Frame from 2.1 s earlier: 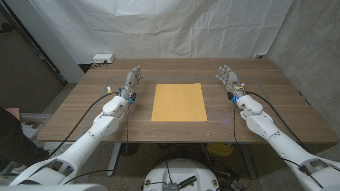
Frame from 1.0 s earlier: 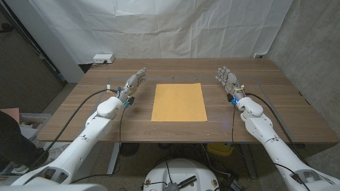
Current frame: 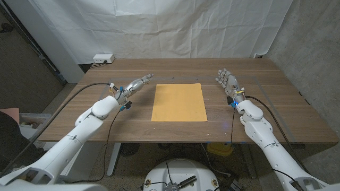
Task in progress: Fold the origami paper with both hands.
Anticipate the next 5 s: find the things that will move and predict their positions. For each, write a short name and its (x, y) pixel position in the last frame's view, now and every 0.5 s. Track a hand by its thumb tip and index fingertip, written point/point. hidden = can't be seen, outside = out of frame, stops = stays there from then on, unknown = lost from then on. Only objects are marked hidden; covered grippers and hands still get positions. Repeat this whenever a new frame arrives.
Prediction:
left robot hand: (150, 81)/(154, 74) (154, 84)/(157, 78) (159, 88)/(159, 81) (161, 92)/(163, 86) (159, 95)/(163, 90) (160, 98)/(163, 94) (163, 99)/(164, 95) (164, 98)/(165, 95) stops
right robot hand: (224, 69)/(219, 71) (225, 70)/(220, 71) (226, 70)/(221, 71) (227, 70)/(222, 72) (227, 70)/(222, 72) (227, 70)/(222, 71) (226, 70)/(221, 72) (220, 72)/(216, 75) (215, 76)/(212, 81) (211, 80)/(209, 86) (209, 83)/(207, 90)

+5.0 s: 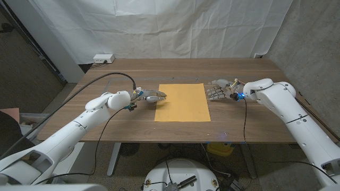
right robot hand: (209, 83)/(207, 90) (207, 83)/(206, 91) (205, 84)/(205, 91) (203, 85)/(201, 93) (201, 86)/(197, 93) (200, 83)/(195, 88) (202, 83)/(197, 88) (204, 84)/(202, 90) (204, 86)/(204, 91) (205, 88)/(205, 93) (203, 90)/(204, 95)

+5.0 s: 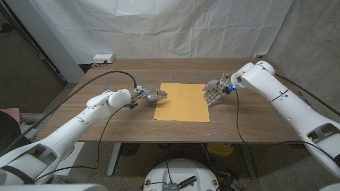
orange origami paper: (182, 102) (181, 101) (178, 98) (175, 97) (173, 96) (171, 95) (169, 93) (165, 92) (163, 91) (162, 90) (167, 94)
right robot hand: (203, 90)/(204, 95) (200, 90)/(201, 95) (197, 90)/(195, 96) (192, 91)/(189, 97) (189, 91)/(183, 97) (186, 90)/(179, 95) (183, 89)/(175, 94) (181, 86)/(172, 89) (181, 83)/(171, 85) (182, 79)/(173, 80) (180, 81)/(170, 82)

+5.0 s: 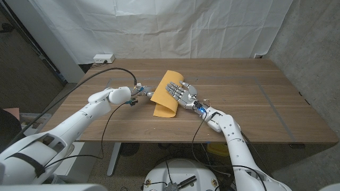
right robot hand: (180, 81)/(170, 82) (185, 78)/(179, 80) (186, 77)/(182, 80) (186, 77)/(183, 80) (185, 78)/(183, 82) (182, 80)/(178, 84) (178, 80)/(174, 84) (174, 81)/(171, 85) (171, 84)/(169, 88) (169, 87)/(169, 93) (167, 89)/(168, 95)

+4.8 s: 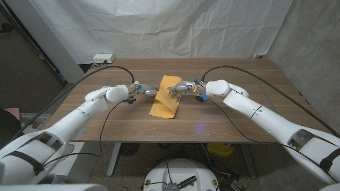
left robot hand: (160, 92)/(162, 89) (160, 89)/(161, 86) (159, 80)/(160, 77) (159, 80)/(161, 77) (160, 86)/(163, 81) (162, 87)/(165, 79) (165, 87)/(167, 82) (166, 88)/(167, 84) stops
right robot hand: (167, 89)/(168, 94) (167, 89)/(168, 95) (167, 89)/(168, 95) (167, 89)/(169, 95) (167, 88)/(169, 94) (167, 88)/(169, 94) (168, 87)/(169, 93) (168, 86)/(170, 92) (170, 80)/(170, 85) (169, 79)/(171, 83) (168, 79)/(172, 83)

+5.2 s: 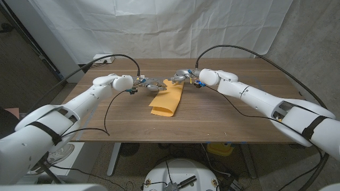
right robot hand: (168, 80)/(172, 83) (169, 80)/(174, 84) (170, 81)/(176, 85) (168, 80)/(173, 85) (167, 81)/(173, 86) (170, 84)/(176, 90) (170, 85)/(177, 91) (168, 85)/(175, 91) (166, 89)/(173, 95) (165, 92)/(171, 98) (165, 93)/(172, 99)

